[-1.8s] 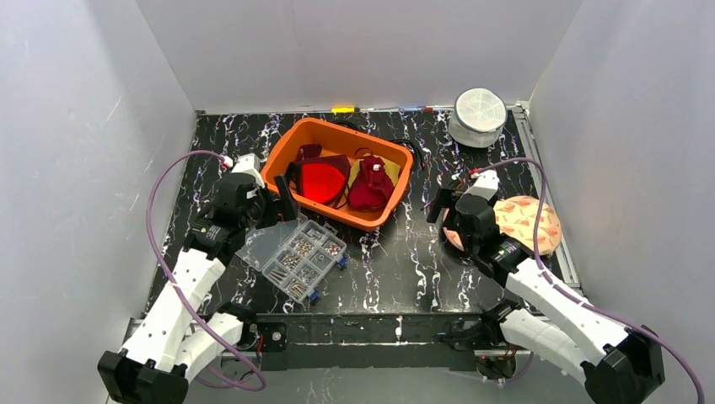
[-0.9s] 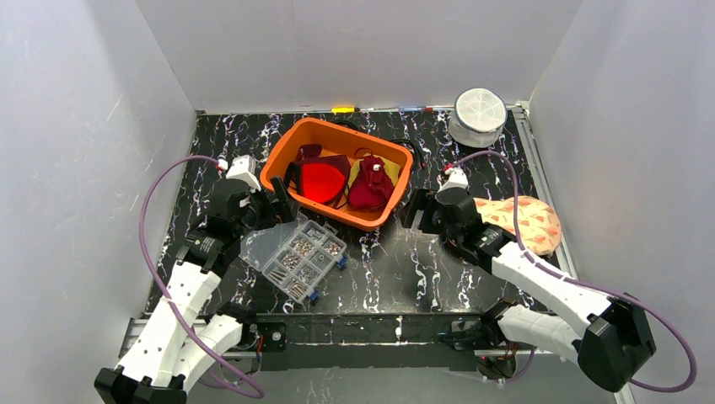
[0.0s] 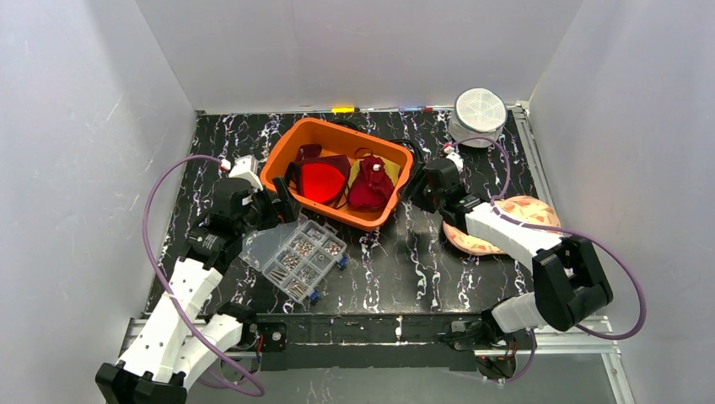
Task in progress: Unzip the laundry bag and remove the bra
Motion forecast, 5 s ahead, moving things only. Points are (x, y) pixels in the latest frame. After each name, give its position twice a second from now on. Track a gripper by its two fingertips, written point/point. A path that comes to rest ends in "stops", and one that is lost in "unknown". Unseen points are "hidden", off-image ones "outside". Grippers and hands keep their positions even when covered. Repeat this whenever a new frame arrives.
orange plastic bin with red garments: (336, 172) (336, 172) (336, 172) (337, 173) (333, 170) (323, 163) (314, 159) stops
robot's left gripper: (270, 211)/(300, 203) (268, 238)/(297, 225) (268, 256)/(294, 240) (267, 256)/(294, 241) (270, 242)/(298, 228) (269, 240)/(298, 227) (267, 240)/(297, 228) (285, 225)/(312, 217) (291, 231)/(318, 225) (286, 234)/(313, 228) (284, 236)/(311, 229)
robot's right gripper: (399, 190)/(414, 198) (391, 198)/(411, 203) (395, 194)/(411, 200) (390, 193)/(399, 197) (398, 198)/(406, 202) (381, 173)/(388, 177) (372, 165)/(394, 174) (456, 178)/(486, 191) (469, 232)/(484, 257) (464, 234)/(474, 261) (470, 241)/(471, 244)

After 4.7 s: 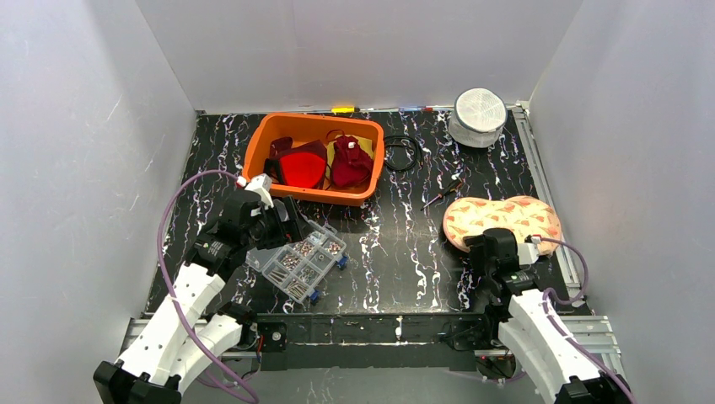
peach patterned laundry bag: (503, 225) (484, 223) (466, 220) (443, 222) (408, 234) stops
black and yellow screwdriver: (442, 194) (442, 194) (442, 194) (438, 191) (425, 180) (420, 176) stops
robot's left gripper: (285, 235)/(313, 228) (283, 237)/(310, 230) (287, 247)/(312, 238) (299, 251)/(323, 241) (319, 263)/(343, 253) (311, 264)/(337, 255) (301, 261)/(330, 255) (306, 247)/(335, 247) (327, 265)/(353, 269) (343, 285)/(369, 285) (353, 279)/(378, 274)
robot's right gripper: (467, 238)/(472, 255) (471, 236)/(471, 237) (461, 238)/(461, 239) (420, 237)/(421, 238) (391, 260)/(394, 264) (384, 248)/(410, 258) (440, 205)/(469, 217) (444, 213)/(466, 228) (437, 235)/(454, 248) (439, 240)/(457, 254) (440, 225)/(456, 240)

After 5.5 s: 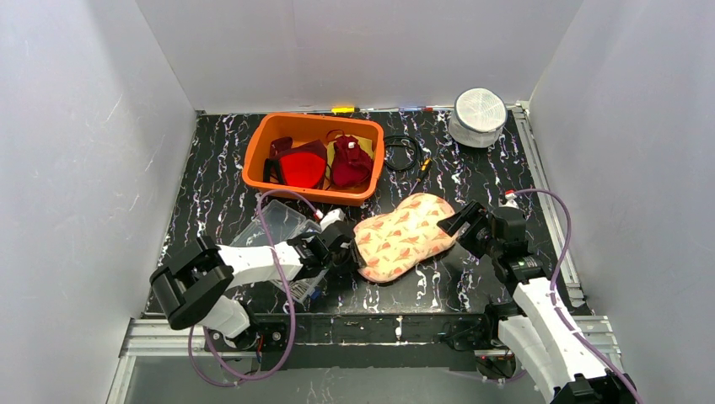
peach patterned laundry bag: (403, 238) (390, 250) (389, 252) (387, 255) (387, 256) (389, 255) (388, 251) (378, 250) stops
robot's left gripper: (357, 265)/(364, 263) (336, 264)/(338, 263) (330, 256)/(331, 257) (317, 238)/(340, 242) (324, 282)/(354, 279) (348, 279)/(371, 270) (355, 258)/(357, 258) (339, 251)/(346, 249) (327, 275)/(354, 264) (348, 282)/(374, 269) (361, 270)/(377, 259)
robot's right gripper: (439, 222)/(457, 236) (440, 223)/(460, 236) (435, 235)/(451, 246) (433, 244)/(452, 257) (431, 234)/(448, 245) (430, 226)/(447, 237) (428, 224)/(449, 232) (419, 235)/(438, 241) (416, 250)/(434, 257) (419, 249)/(436, 259) (422, 246)/(438, 256)

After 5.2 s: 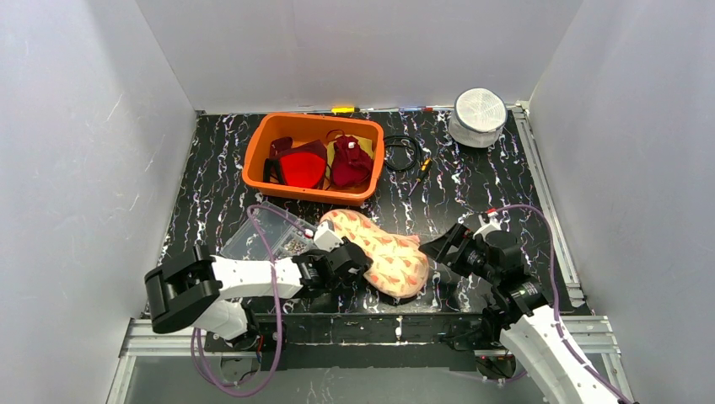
peach patterned laundry bag: (375, 253) (365, 238) (355, 221) (353, 217) (349, 211) (350, 208) (355, 208) (362, 208) (363, 211) (342, 215) (330, 208)
robot's left gripper: (366, 262)/(370, 259) (351, 250)/(352, 249) (353, 219)/(354, 218) (358, 213)/(359, 212) (353, 206)/(354, 204) (356, 204)/(357, 203) (346, 217)/(355, 203) (353, 235)/(365, 216) (365, 225)/(366, 223) (338, 222)/(339, 221) (327, 214)/(329, 213)
robot's right gripper: (420, 247)/(438, 257) (410, 238)/(421, 250) (407, 231)/(413, 245) (400, 229)/(405, 245) (390, 232)/(396, 248) (385, 223)/(390, 236) (390, 222)/(390, 222) (391, 221)/(391, 221) (389, 226)/(389, 226) (409, 217)/(434, 223) (432, 221)/(461, 221)

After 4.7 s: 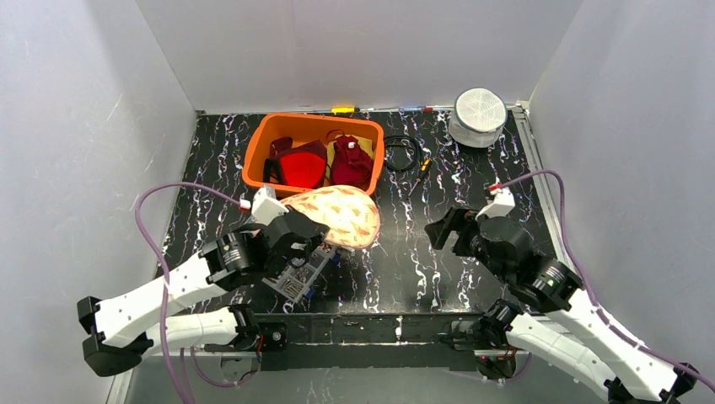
peach patterned laundry bag: (328, 217) (332, 201) (324, 196) (328, 194) (332, 191) stops
robot's left gripper: (325, 228)/(326, 226) (332, 205)/(334, 204) (326, 201)/(328, 199) (319, 194)/(321, 193) (327, 194)/(329, 192) (331, 201)/(332, 199) (329, 199)/(330, 197) stops
robot's right gripper: (428, 226)/(457, 229) (413, 223)/(444, 221) (398, 223)/(420, 220) (409, 216)/(427, 214) (380, 222)/(393, 214) (360, 230)/(371, 222) (353, 226)/(363, 220) (349, 218)/(358, 212) stops

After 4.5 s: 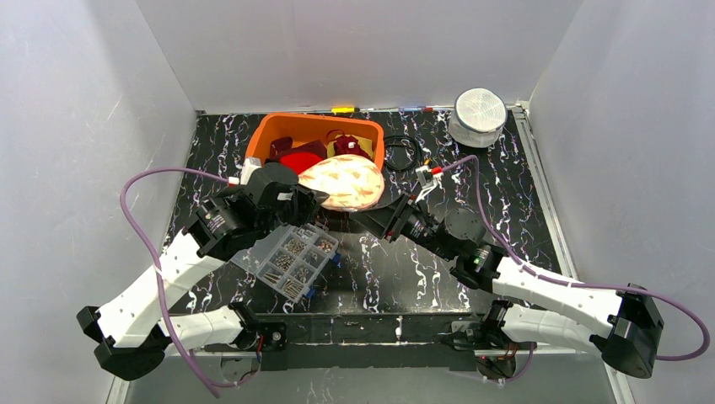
peach patterned laundry bag: (331, 184) (330, 187) (330, 190) (342, 195) (377, 205) (392, 221) (408, 229) (409, 231) (405, 231) (396, 230) (388, 231)
robot's left gripper: (325, 196)/(326, 194) (324, 197)/(325, 194) (324, 199)/(325, 197) (329, 203)/(331, 201) (363, 213)/(364, 212) (363, 235)/(385, 237) (344, 270)/(371, 263) (360, 276)/(385, 264) (375, 268)/(386, 260) (377, 260)/(378, 259) (361, 256)/(362, 256)
robot's right gripper: (350, 213)/(354, 212) (352, 214)/(353, 213) (356, 218)/(356, 218) (379, 224)/(379, 224) (401, 251)/(401, 251) (407, 276)/(407, 276) (394, 278)/(394, 278) (390, 278)/(390, 278) (389, 278)/(389, 278) (390, 280)/(390, 280) (399, 276)/(399, 276)

